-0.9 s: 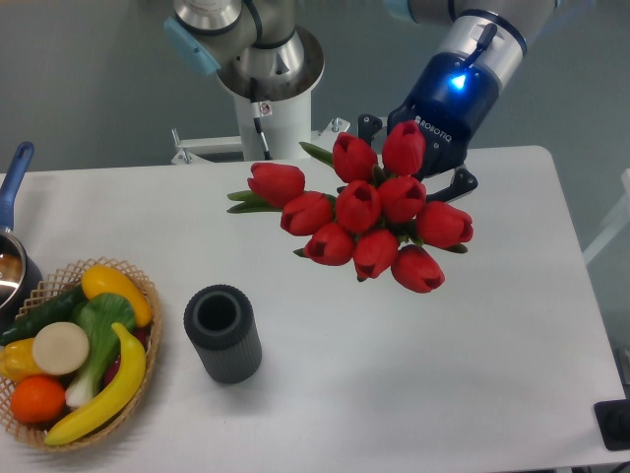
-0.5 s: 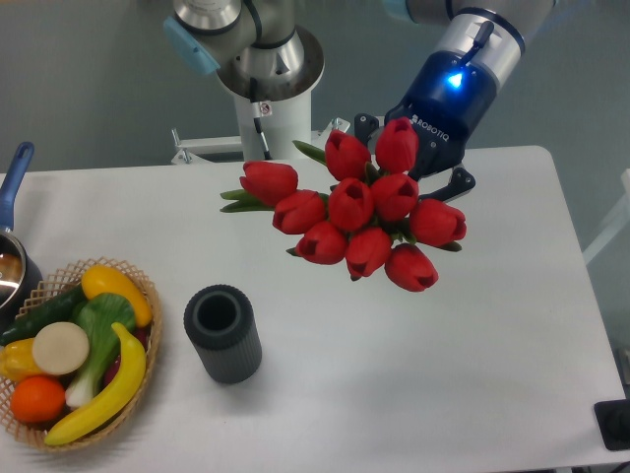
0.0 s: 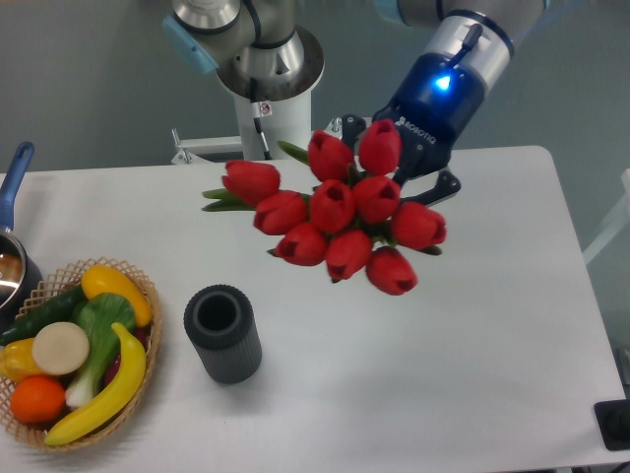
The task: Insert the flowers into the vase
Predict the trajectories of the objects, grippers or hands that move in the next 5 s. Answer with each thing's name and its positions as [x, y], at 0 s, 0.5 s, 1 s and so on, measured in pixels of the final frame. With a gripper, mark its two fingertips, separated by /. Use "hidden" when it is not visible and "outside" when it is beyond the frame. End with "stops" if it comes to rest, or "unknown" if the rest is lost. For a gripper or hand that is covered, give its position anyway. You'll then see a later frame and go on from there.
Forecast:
red tulip bouquet: [335, 212] [259, 227] [219, 216] [195, 223] [194, 250] [194, 269] [187, 279] [184, 288] [182, 295] stops
gripper: [358, 237]/[341, 227] [295, 262]/[280, 249] [235, 261]/[224, 246] [213, 268]/[203, 252] [218, 290]/[209, 275] [215, 302]/[206, 287] [210, 306]/[201, 290] [203, 310]/[194, 295] [204, 317]/[196, 302] [203, 322]/[195, 308] [205, 323]/[197, 309]

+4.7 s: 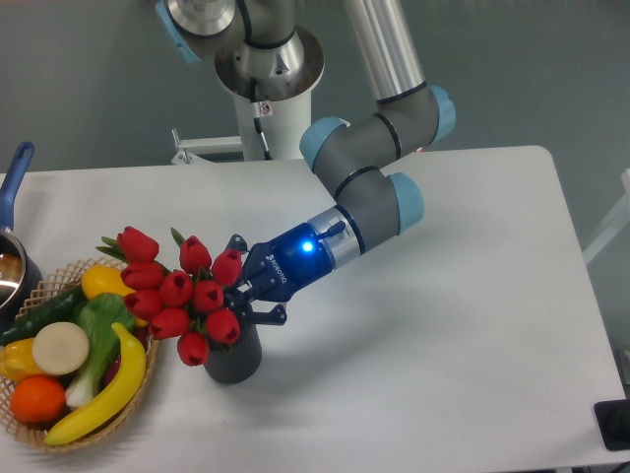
red tulip bouquet: [182, 299] [184, 300] [185, 301] [184, 306] [181, 315] [178, 322] [188, 312] [229, 304] stops
gripper: [203, 321]/[195, 307] [206, 324]/[198, 310] [209, 323]/[201, 309] [210, 326]/[202, 313] [210, 327]/[202, 312] [214, 331]/[200, 307] [215, 331]/[199, 304] [246, 335]/[212, 282] [239, 315]/[205, 264] [250, 311]/[217, 264] [311, 286]/[271, 248]

